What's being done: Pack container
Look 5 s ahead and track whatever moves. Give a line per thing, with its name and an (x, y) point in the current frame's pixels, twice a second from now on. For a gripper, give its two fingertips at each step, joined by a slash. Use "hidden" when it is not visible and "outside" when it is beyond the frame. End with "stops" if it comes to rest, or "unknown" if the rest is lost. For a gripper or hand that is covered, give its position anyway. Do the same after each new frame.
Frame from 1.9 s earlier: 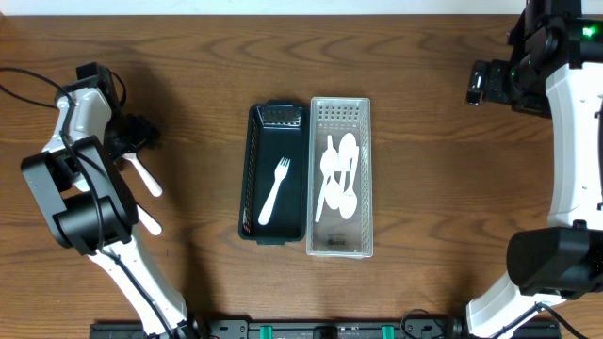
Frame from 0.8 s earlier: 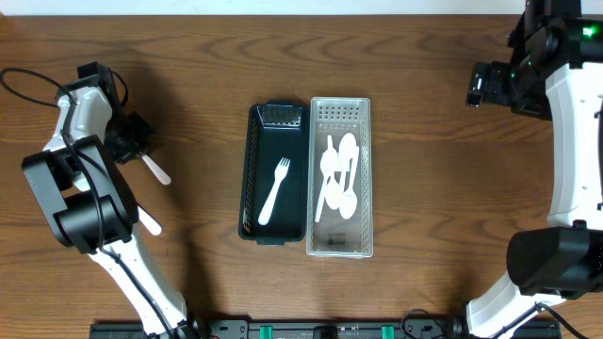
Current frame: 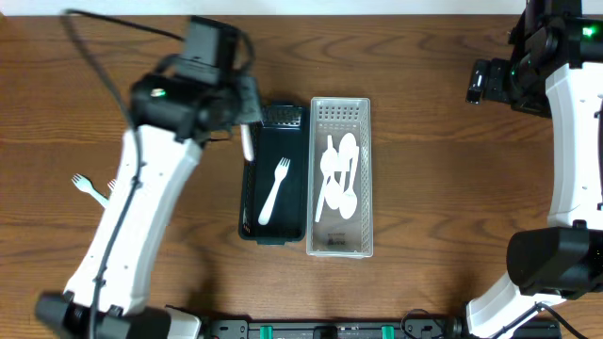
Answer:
white plastic spoon: (244, 128) (268, 161) (270, 171) stops
light teal plastic fork: (99, 197) (99, 197) (99, 197) (99, 197) (99, 197) (99, 197) (99, 197) (99, 197) (104, 192) (111, 194) (154, 147)
white plastic fork: (135, 206) (135, 206) (135, 206) (135, 206) (135, 206) (135, 206) (135, 206) (135, 206) (135, 205) (145, 201) (147, 200)
robot's left gripper: (240, 103)/(242, 103) (270, 151)/(271, 151) (263, 163)/(278, 164) (179, 106)/(214, 102) (27, 169)/(61, 137) (64, 194)/(90, 166) (78, 195)/(103, 169) (82, 189)/(100, 169) (88, 185)/(100, 172) (93, 184)/(98, 178) (117, 115)/(125, 111)

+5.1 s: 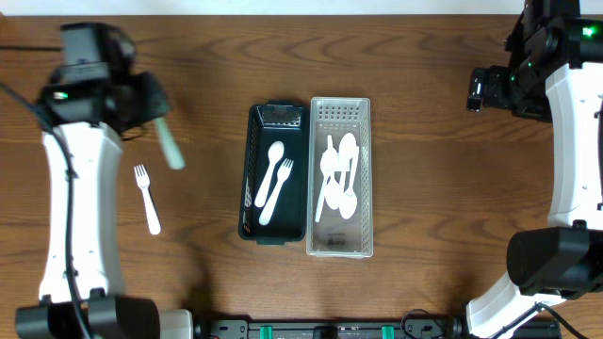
light teal plastic fork: (164, 136) (232, 161) (273, 179) (274, 185) (274, 190) stops
white plastic fork: (147, 200) (147, 200) (147, 200) (147, 200) (147, 200) (147, 200) (147, 200) (147, 200) (148, 200) (161, 196) (198, 176)
robot's left gripper: (144, 104)/(153, 100) (252, 123)/(261, 124) (274, 162)/(282, 163) (259, 155)/(277, 159) (149, 131)/(199, 127) (88, 176)/(131, 154) (123, 198)/(160, 182) (131, 207)/(166, 192) (135, 207)/(167, 193) (150, 200)/(153, 199) (151, 202)/(154, 201)

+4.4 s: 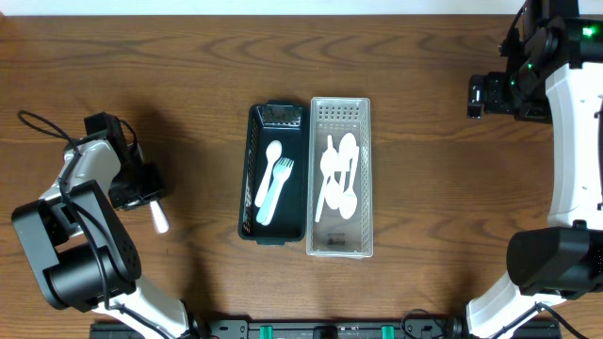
white plastic fork: (154, 200) (190, 180) (227, 160) (259, 168) (269, 175) (271, 169) stops
robot's left gripper: (150, 200)/(154, 199) (151, 206)/(154, 205) (202, 133)/(205, 133) (261, 151)/(264, 151) (268, 170)/(277, 172) (248, 128)/(283, 138) (125, 14)/(182, 5) (130, 34)/(189, 35) (150, 121)/(206, 126) (142, 171)/(200, 175) (156, 200)/(209, 205)
robot's right gripper: (471, 111)/(526, 116) (471, 111)/(526, 116) (471, 111)/(526, 115) (471, 111)/(526, 115) (471, 111)/(526, 115) (471, 84)/(525, 88) outside outside (463, 96)/(524, 90) (459, 169)/(518, 165) (441, 239)/(491, 231)

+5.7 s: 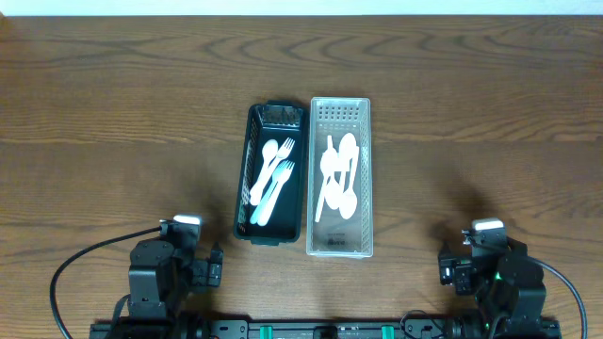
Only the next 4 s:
robot's left gripper: (164, 237)/(213, 244) (164, 238)/(213, 244) (164, 238)/(213, 244) (164, 238)/(213, 244) (164, 237)/(213, 244) (161, 200)/(214, 205) (166, 189)/(217, 193) stops
robot's right gripper: (446, 242)/(498, 235) (448, 194)/(508, 186) (436, 191)/(490, 185) stops

